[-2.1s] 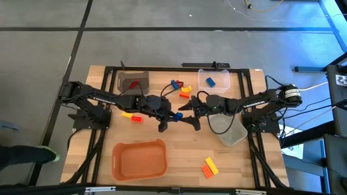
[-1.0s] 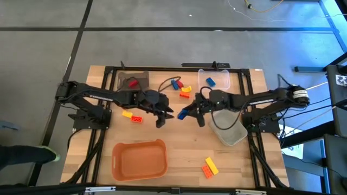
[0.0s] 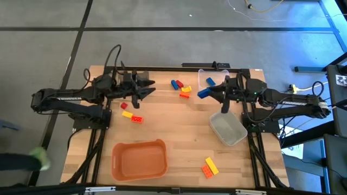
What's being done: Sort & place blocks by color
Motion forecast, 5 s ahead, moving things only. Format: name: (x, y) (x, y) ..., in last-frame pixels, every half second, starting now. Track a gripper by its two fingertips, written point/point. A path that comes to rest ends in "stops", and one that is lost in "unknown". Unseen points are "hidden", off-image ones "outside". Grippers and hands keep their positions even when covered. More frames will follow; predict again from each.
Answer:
blue block: (204, 93) (204, 90) hidden (208, 82) stops
robot's left gripper: (155, 82)/(155, 88) (155, 82)/(155, 88) (155, 81)/(155, 86) (154, 80)/(155, 85) (154, 80)/(155, 85) (154, 80)/(155, 85) (154, 80)/(155, 85) (154, 80)/(156, 86) (142, 97)/(145, 106) (135, 111)/(134, 120) (136, 115)/(134, 123)
robot's right gripper: (206, 92)/(207, 89) (204, 80)/(206, 77) (207, 76)/(210, 75) (203, 79)/(206, 78) (203, 79)/(207, 78) (207, 72)/(210, 71) (200, 83)/(202, 79) (198, 91)/(197, 87) stops

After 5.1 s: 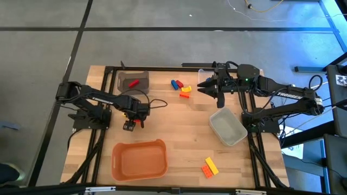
orange block: (137, 119) (137, 119) (147, 110) (157, 102) (166, 101) (169, 100) (169, 100) (182, 100) (195, 101) (207, 105) hidden
robot's left gripper: (136, 115)/(133, 123) (135, 116)/(133, 123) (138, 113)/(138, 117) (156, 99)/(156, 104) (163, 100)/(164, 104) (165, 100)/(165, 105) (165, 100)/(166, 104) (165, 90)/(166, 100) (164, 81)/(166, 89) (161, 74)/(163, 81) (159, 71)/(162, 78)
robot's right gripper: (197, 90)/(197, 86) (197, 90)/(197, 86) (197, 88)/(197, 85) (189, 96)/(193, 92) (171, 99)/(176, 98) (166, 101)/(171, 101) (168, 101)/(170, 101) (187, 97)/(188, 96) (205, 98)/(206, 96) (207, 106)/(207, 104) (216, 122)/(217, 119)

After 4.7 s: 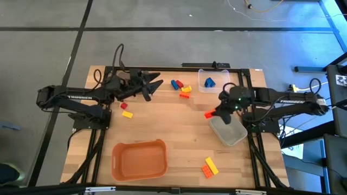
orange block: (210, 114) hidden hidden hidden hidden (222, 123) hidden (222, 123) stops
robot's right gripper: (211, 114)/(212, 112) (224, 126)/(226, 124) (222, 123)/(225, 121) (222, 125)/(228, 121) (204, 125)/(204, 119) (199, 122)/(198, 116) (201, 156)/(205, 152) (200, 173)/(207, 168) stops

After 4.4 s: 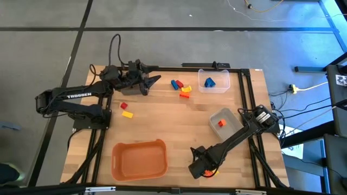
orange block: (207, 171) (206, 172) (206, 172) (205, 173) (205, 173) (204, 174) (204, 174) (194, 151) (185, 122) (183, 105) (195, 103)
robot's left gripper: (159, 67)/(161, 76) (159, 67)/(161, 76) (159, 68)/(161, 76) (159, 68)/(161, 76) (159, 69)/(161, 77) (159, 69)/(161, 78) (159, 70)/(161, 78) (161, 75)/(161, 83) (163, 83)/(162, 92) (163, 80)/(163, 87) (163, 80)/(163, 87)
robot's right gripper: (202, 170)/(209, 166) (202, 170)/(210, 166) (199, 171)/(207, 168) (199, 171)/(207, 167) (200, 171)/(207, 168) (199, 173)/(206, 170) (200, 173)/(205, 171) (193, 161)/(196, 157) (183, 117)/(184, 114) (182, 96)/(181, 92) (186, 99)/(185, 95)

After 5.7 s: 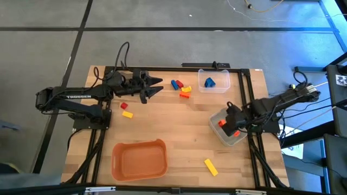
robot's left gripper: (163, 80)/(163, 87) (163, 80)/(163, 87) (163, 80)/(163, 87) (163, 80)/(163, 87) (163, 80)/(163, 87) (163, 80)/(163, 87) (163, 80)/(163, 87) (162, 80)/(163, 86) (162, 77)/(163, 84) (162, 79)/(163, 86) (168, 80)/(171, 87)
robot's right gripper: (229, 129)/(233, 127) (230, 129)/(234, 127) (230, 131)/(234, 129) (230, 131)/(234, 129) (227, 132)/(236, 128) (218, 134)/(223, 128) (197, 109)/(200, 102) (195, 94)/(196, 87) (195, 93)/(195, 86) (195, 92)/(196, 84) (194, 90)/(196, 83)

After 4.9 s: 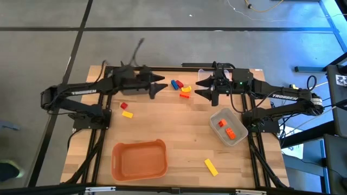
orange block: (184, 95) (184, 95) (185, 95) (185, 96) (186, 95) (178, 100) (172, 110) stops
robot's left gripper: (165, 78)/(168, 85) (179, 91)/(180, 98) (180, 92)/(181, 100) (182, 93)/(183, 100) (184, 95)/(184, 97) (175, 99)/(175, 102) (168, 109)/(169, 112) (168, 107)/(168, 110) (168, 106)/(168, 109) (168, 105)/(168, 108) (167, 100)/(168, 107)
robot's right gripper: (195, 91)/(196, 84) (194, 88)/(196, 81) (194, 85)/(197, 79) (195, 84)/(197, 78) (195, 84)/(197, 78) (196, 95)/(199, 87) (189, 111)/(189, 102) (175, 114)/(176, 106) (173, 113)/(174, 105) (173, 111)/(174, 106) (175, 109)/(175, 106)

